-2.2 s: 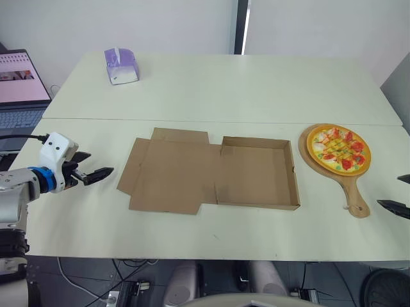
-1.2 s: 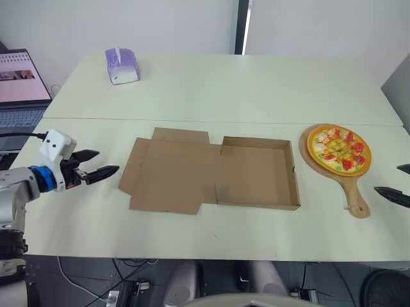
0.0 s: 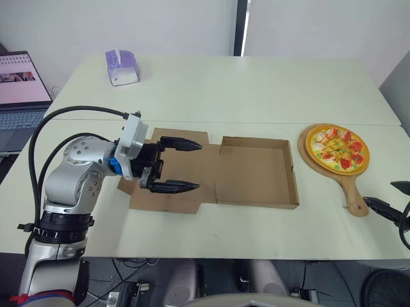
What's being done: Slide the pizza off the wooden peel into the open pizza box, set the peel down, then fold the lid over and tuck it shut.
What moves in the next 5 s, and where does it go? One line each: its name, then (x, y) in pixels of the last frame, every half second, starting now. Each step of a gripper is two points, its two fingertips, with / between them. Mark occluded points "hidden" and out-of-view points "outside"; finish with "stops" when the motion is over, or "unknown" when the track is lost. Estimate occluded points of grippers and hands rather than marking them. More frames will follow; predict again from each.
toy pizza: (338, 150) (338, 150) (338, 150) (335, 149) (334, 147) (334, 128) (334, 105) (297, 134) (260, 164) (256, 168) (256, 172)
wooden pizza peel: (334, 162) (334, 162) (334, 162) (332, 161) (332, 159) (334, 140) (335, 116) (315, 125) (294, 135) (313, 130) (342, 131)
left gripper: (202, 148)/(200, 185) (208, 153)/(203, 192) (214, 155)/(208, 193) (215, 150)/(211, 188) (216, 145)/(214, 182) (205, 139)/(206, 175) (190, 134)/(195, 167) (192, 145)/(194, 179) (193, 155)/(192, 191) (196, 154)/(196, 191) (203, 148)/(202, 187)
right gripper: (390, 183)/(363, 197) (384, 183)/(355, 193) (363, 188)/(338, 194) (355, 182)/(334, 185) (349, 183)/(340, 185) (358, 164)/(348, 169) (370, 140)/(358, 148) (351, 142)/(343, 153) (333, 143)/(327, 157) (350, 144)/(342, 154) (372, 158)/(361, 163)

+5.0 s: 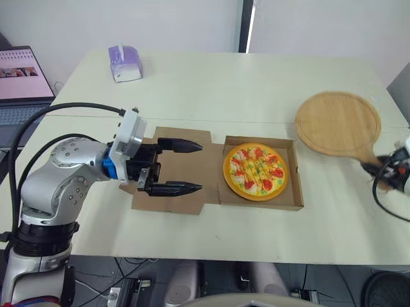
toy pizza: (256, 172) (254, 172) (252, 171) (251, 171) (253, 171) (256, 171) (257, 171) (255, 168) (247, 165) (242, 167) (234, 185)
wooden pizza peel: (342, 131) (343, 144) (343, 156) (345, 167) (348, 168) (351, 170) stops
cardboard pizza box: (212, 172) (212, 172) (212, 172) (212, 172) (213, 171) (215, 171) (214, 167) (211, 160) (205, 150) (207, 143) (222, 148)
left gripper: (203, 148)/(202, 187) (190, 151)/(196, 181) (178, 153)/(189, 176) (167, 158)/(182, 173) (161, 169)/(170, 181) (155, 181)/(159, 189) (151, 185)/(152, 190) (149, 173)/(149, 176) (143, 150)/(143, 152) (144, 132)/(145, 134) (172, 112)/(173, 114)
right gripper: (372, 158)/(361, 163) (351, 146)/(338, 160) (330, 134)/(315, 157) (309, 126)/(294, 157) (289, 133)/(280, 168) (269, 141)/(266, 179) (258, 146)/(258, 186) (269, 135)/(263, 170) (296, 122)/(292, 137) (287, 146)/(287, 150) (276, 185)/(275, 187)

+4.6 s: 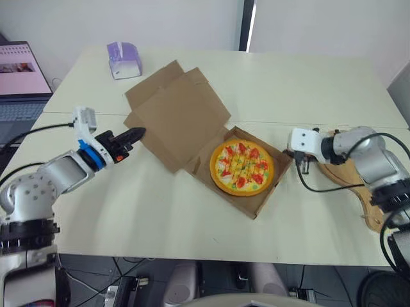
toy pizza: (242, 168) (233, 190) (230, 187) (229, 185) (229, 183) (230, 177) (234, 169) (237, 162) (236, 163) stops
cardboard pizza box: (208, 142) (225, 149) (231, 143) (234, 139) (234, 136) (236, 132) (239, 127) (242, 121) (240, 127) (239, 133) (241, 145)
left gripper: (145, 129)/(145, 130) (179, 107)/(180, 109) (193, 94)/(193, 96) (199, 86)/(199, 88) (200, 83)/(200, 85) (202, 80)/(202, 83) (204, 76)/(205, 78) (207, 72)/(208, 74) (205, 82)/(206, 85) (203, 93)/(204, 96) (206, 108)/(207, 111)
right gripper: (284, 152)/(283, 154) (274, 193)/(274, 195) (293, 145)/(287, 152) (290, 103)/(287, 108) (285, 88)/(285, 91) (288, 86)/(288, 89) (291, 82)/(291, 85) (293, 79)/(293, 82) (289, 91)/(289, 94) (284, 103)/(284, 106) (285, 115)/(285, 118)

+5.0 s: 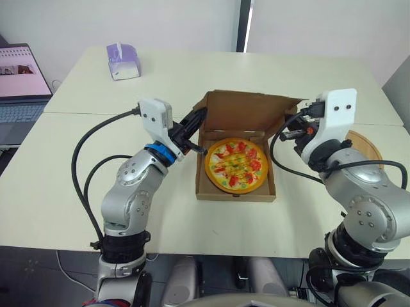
toy pizza: (236, 166) (239, 168) (243, 166) (247, 165) (250, 164) (252, 165) (252, 165) (252, 166) (253, 167) (254, 167) (257, 169)
cardboard pizza box: (241, 145) (243, 148) (247, 147) (252, 144) (255, 142) (256, 148) (256, 154) (257, 160) (257, 164) (258, 164) (260, 167)
left gripper: (206, 108)/(207, 111) (208, 110)/(209, 113) (213, 111)/(215, 114) (220, 107)/(221, 109) (226, 103)/(227, 106) (224, 115)/(225, 117) (221, 123)/(222, 125) (222, 128)/(223, 131) (223, 133)/(225, 135) (223, 135)/(226, 138) (221, 141)/(227, 149)
right gripper: (285, 115)/(285, 118) (286, 118)/(286, 122) (291, 114)/(291, 118) (298, 111)/(298, 114) (303, 107)/(303, 111) (301, 115)/(301, 118) (300, 123)/(300, 126) (309, 137)/(299, 140) (329, 142)/(308, 147) (354, 114)/(336, 123) (294, 128)/(293, 130)

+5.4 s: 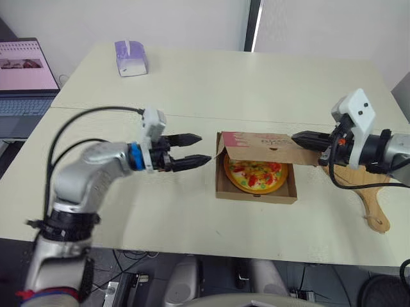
left gripper: (202, 138)/(211, 158) (237, 138)/(238, 140) (250, 156)/(250, 159) (252, 158)/(252, 161) (252, 165)/(252, 168) (249, 171)/(249, 173) (245, 172)/(244, 175) (241, 171)/(240, 173) (237, 172)/(236, 174) (229, 172)/(228, 174) (225, 170)/(225, 173)
right gripper: (292, 136)/(291, 138) (285, 160)/(285, 162) (304, 158)/(299, 171) (298, 157)/(291, 187) (292, 157)/(284, 187) (295, 161)/(287, 186) (306, 168)/(299, 186) (296, 180)/(295, 184) (299, 185)/(299, 187) (281, 184)/(281, 187) (282, 180)/(282, 183)

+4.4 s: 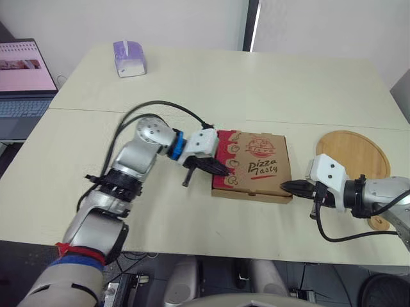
left gripper: (229, 172)/(229, 175) (226, 170)/(226, 173) (223, 169)/(222, 171) (224, 170)/(223, 172) (227, 172)/(227, 175) (225, 174)/(225, 176) (219, 169)/(218, 172) (206, 152)/(206, 154) (209, 169)/(209, 171) (190, 163)/(190, 165) (175, 157)/(175, 159)
right gripper: (281, 185)/(281, 187) (282, 181)/(282, 184) (283, 177)/(283, 180) (284, 182)/(284, 184) (285, 192)/(284, 194) (283, 191)/(282, 193) (283, 183)/(283, 185) (293, 165)/(293, 167) (291, 175)/(291, 177) (310, 174)/(310, 177) (325, 174)/(325, 177)

